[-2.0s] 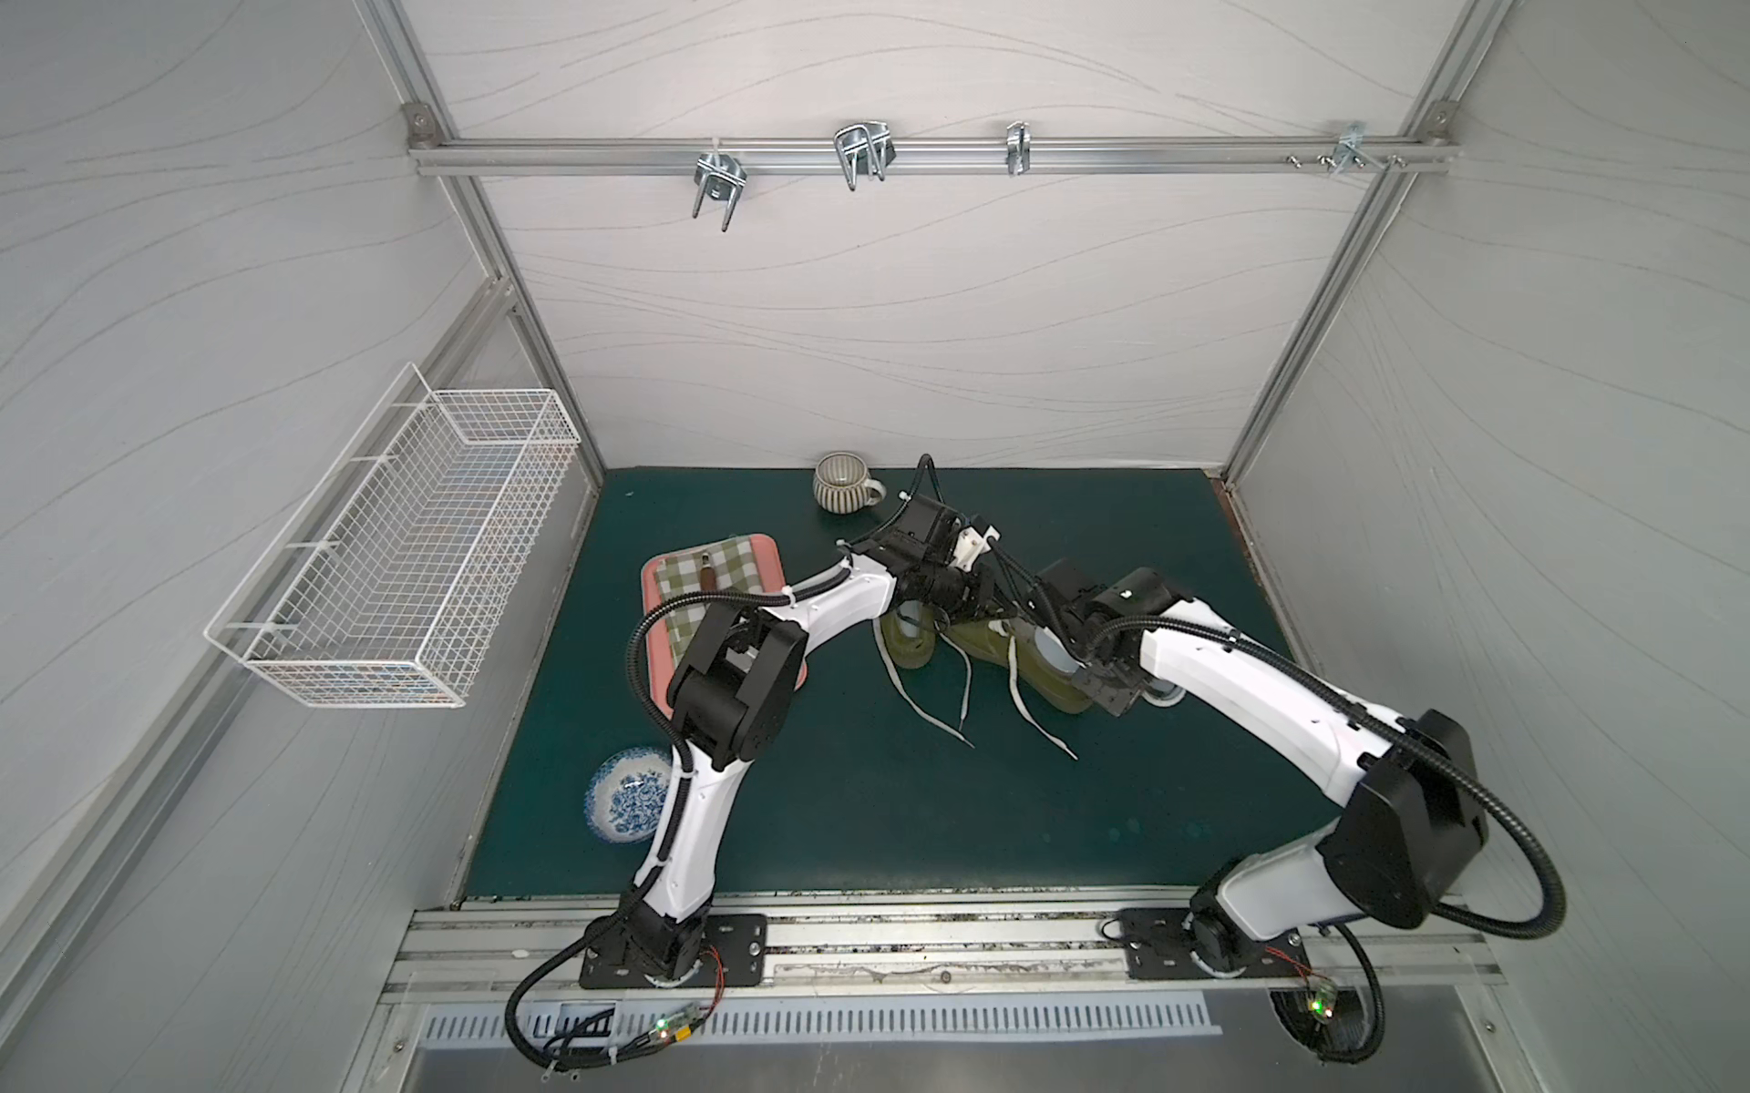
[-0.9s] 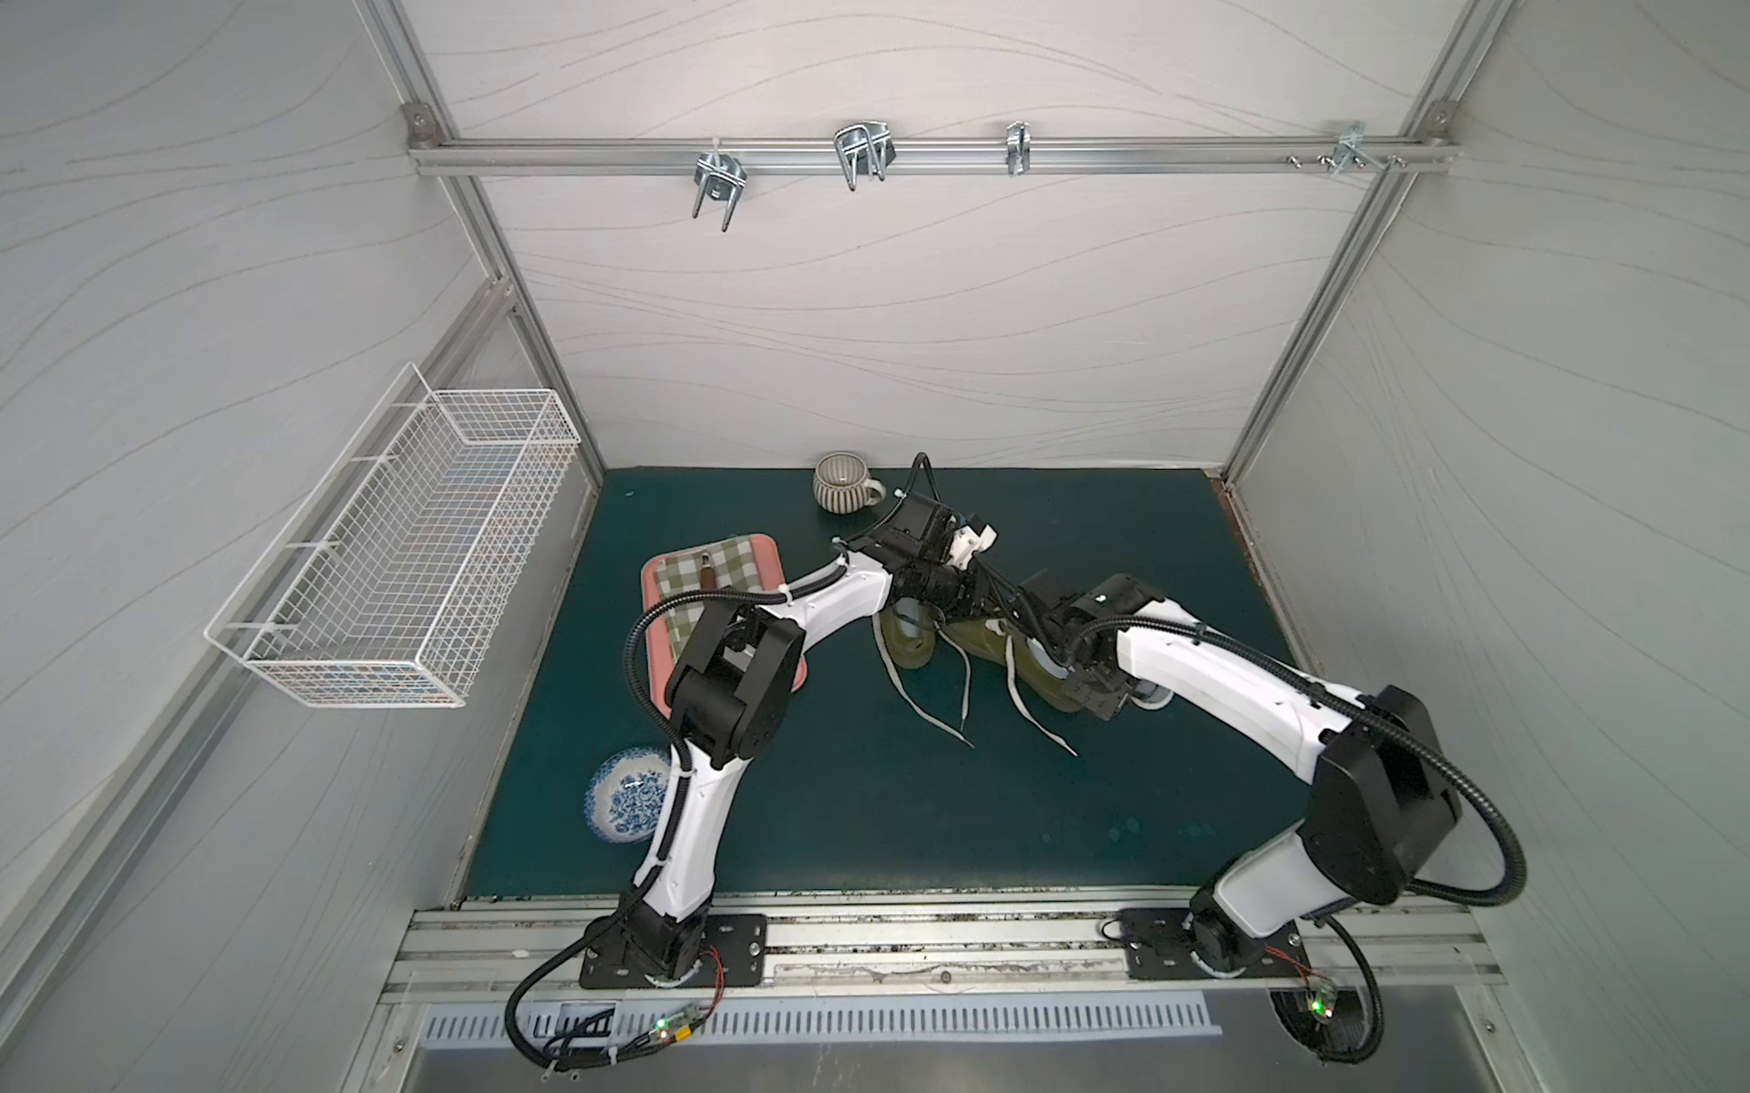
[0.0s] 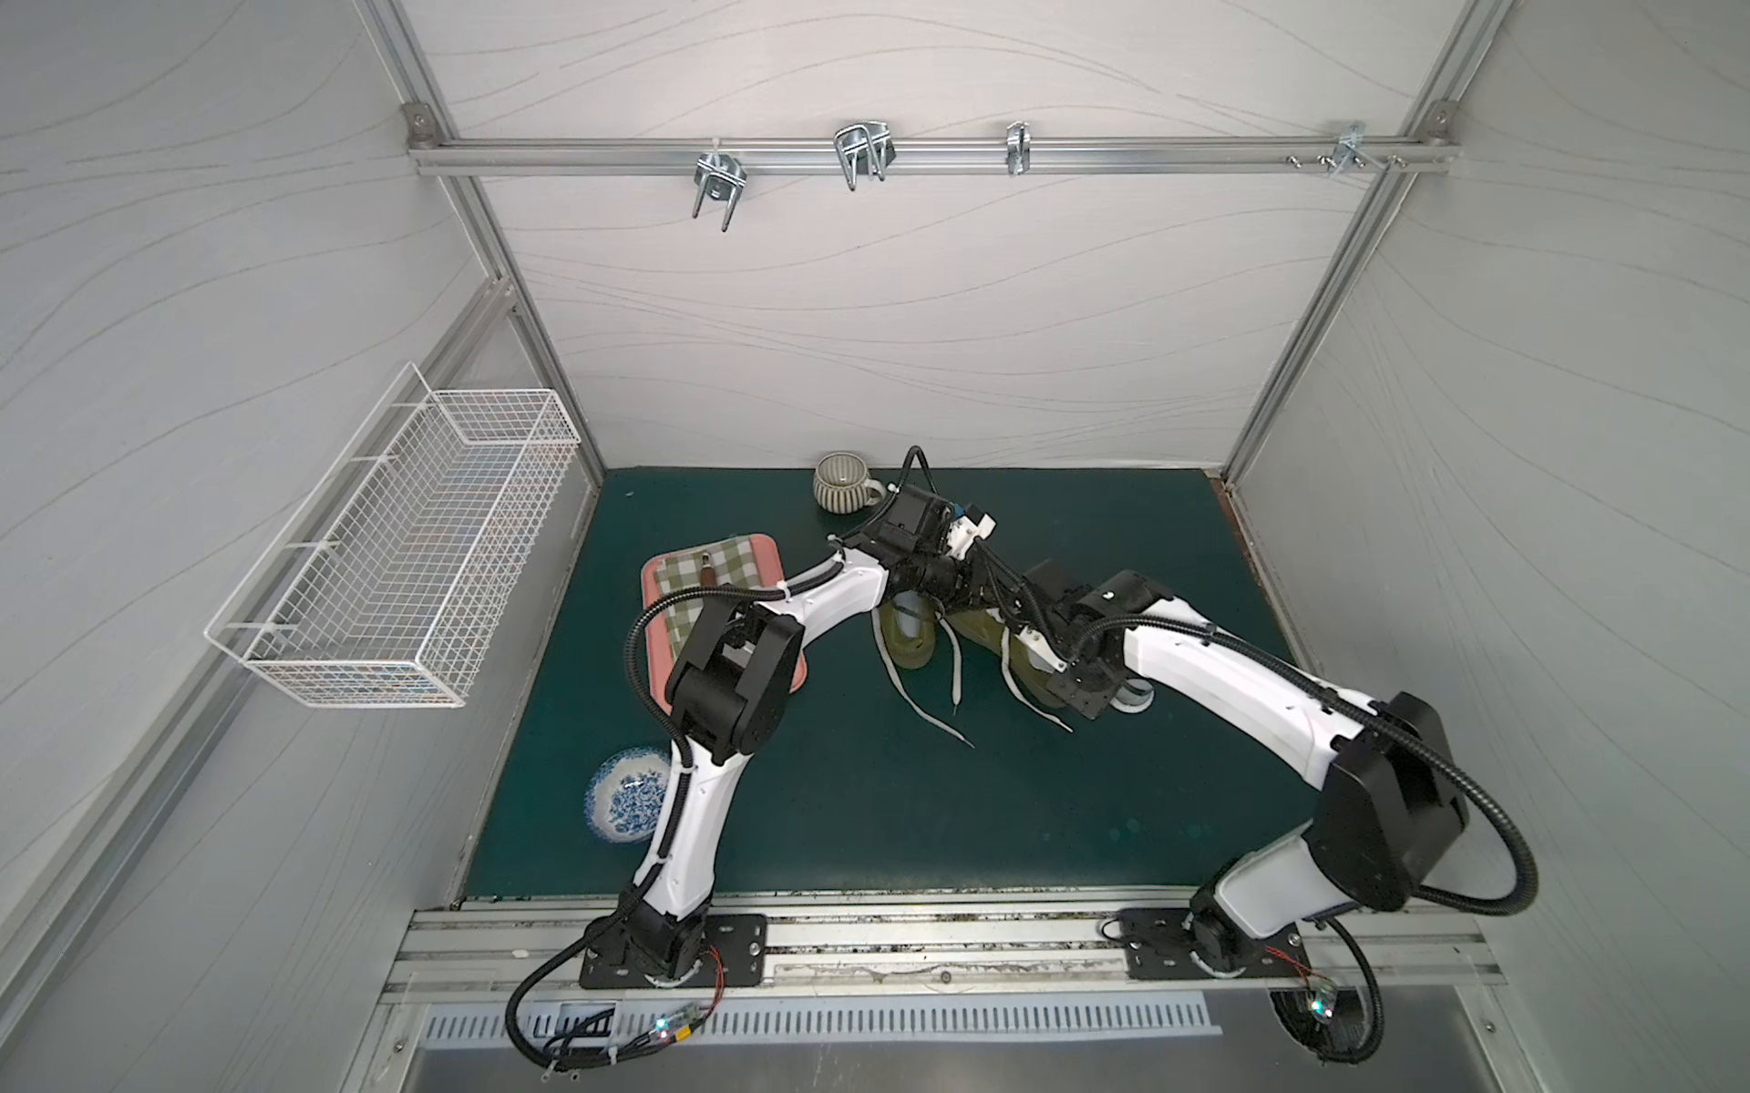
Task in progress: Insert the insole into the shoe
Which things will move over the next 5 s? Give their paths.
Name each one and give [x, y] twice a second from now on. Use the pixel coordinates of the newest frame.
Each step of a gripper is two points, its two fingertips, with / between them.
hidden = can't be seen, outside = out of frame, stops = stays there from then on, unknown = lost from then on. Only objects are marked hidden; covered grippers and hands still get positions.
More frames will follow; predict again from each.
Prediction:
light blue-grey insole: [1083, 672] [1069, 675] [1062, 679] [1056, 678] [1051, 671] [1050, 669] [1050, 667] [1050, 667] [1048, 663] [1053, 667] [1056, 675]
right gripper: [1075, 702]/[1088, 686] [1064, 694]/[1075, 678] [1062, 694]/[1072, 678] [1060, 691]/[1068, 675] stops

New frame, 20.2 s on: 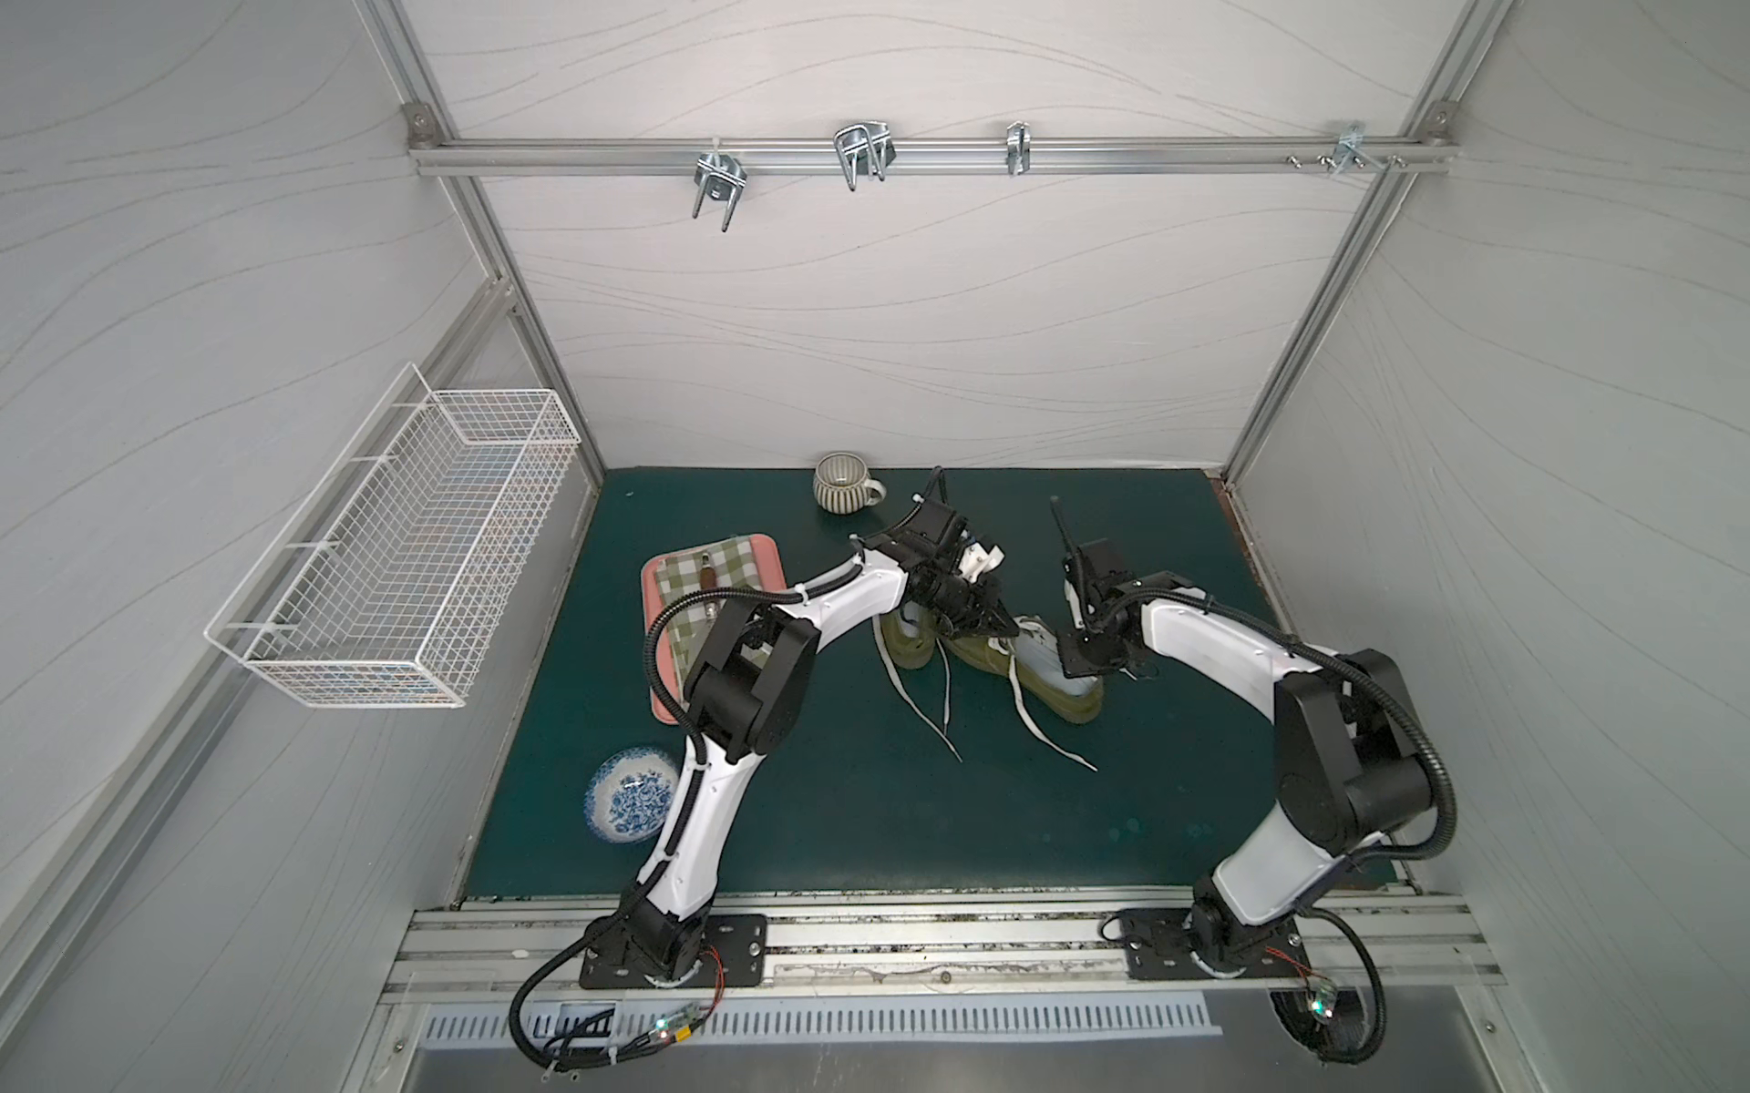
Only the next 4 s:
olive green shoe: [1025, 669] [1014, 656] [979, 628] [971, 609] [965, 600] stops
light blue-grey insole: [1036, 661] [1020, 653] [984, 631] [974, 615] [966, 605] stops
left gripper: [1006, 639]/[1020, 631] [993, 609]/[1006, 598] [965, 590]/[984, 579] [922, 585]/[938, 568] [894, 596]/[901, 572] [836, 637]/[836, 601] [767, 686]/[760, 641] [758, 679]/[754, 640] [749, 667]/[746, 628]
right gripper: [1064, 672]/[1075, 667] [1053, 680]/[1055, 656] [1009, 656]/[1017, 634] [995, 639]/[1003, 618] [987, 624]/[996, 602] [1043, 640]/[1049, 610] [1131, 668]/[1133, 628] [1125, 673]/[1132, 637] [1114, 653]/[1123, 615]

